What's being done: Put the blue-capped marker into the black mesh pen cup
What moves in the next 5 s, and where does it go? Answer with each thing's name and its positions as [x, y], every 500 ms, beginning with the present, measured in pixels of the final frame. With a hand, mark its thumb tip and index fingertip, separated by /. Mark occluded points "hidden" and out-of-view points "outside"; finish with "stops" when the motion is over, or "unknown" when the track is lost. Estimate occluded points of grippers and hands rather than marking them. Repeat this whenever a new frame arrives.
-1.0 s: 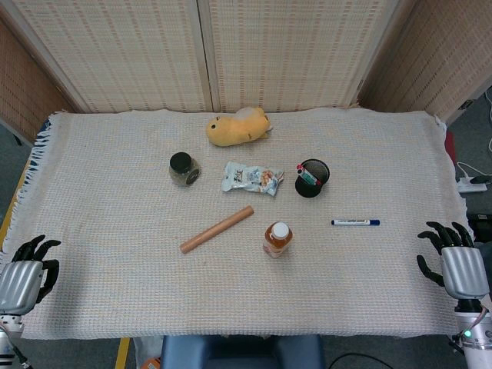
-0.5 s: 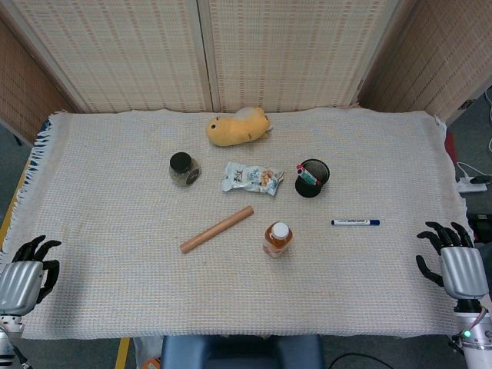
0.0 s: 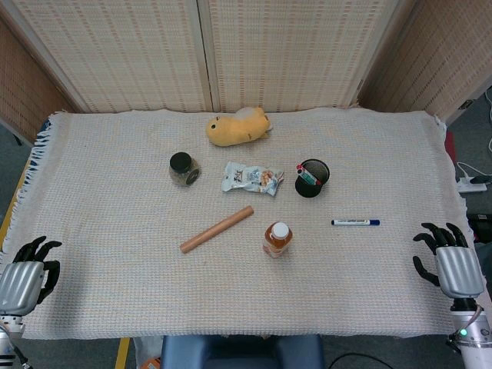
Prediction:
blue-capped marker: [356, 222] [356, 222] [356, 222] [356, 222] [356, 222] [356, 221] [353, 215] [330, 191] [318, 175] [325, 167] [325, 166]
right robot hand: [415, 258]/[414, 239] [380, 240]/[377, 222] [351, 223]/[344, 205] [342, 227]/[334, 213] [341, 226]/[335, 218] [341, 226]/[337, 219] [339, 218]/[336, 213] [315, 197]/[312, 186] [314, 183]/[308, 165] [322, 169]/[320, 156] [321, 165]/[321, 156]

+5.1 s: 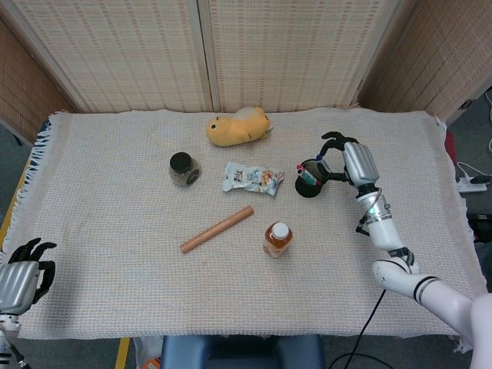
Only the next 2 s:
blue-capped marker: [324, 165] [323, 166] [310, 167] [308, 173] [308, 173]
right robot hand: [320, 165]/[321, 156] [314, 167]/[314, 158] [306, 168]/[306, 156] [313, 172]/[309, 156] [317, 182]/[311, 160]

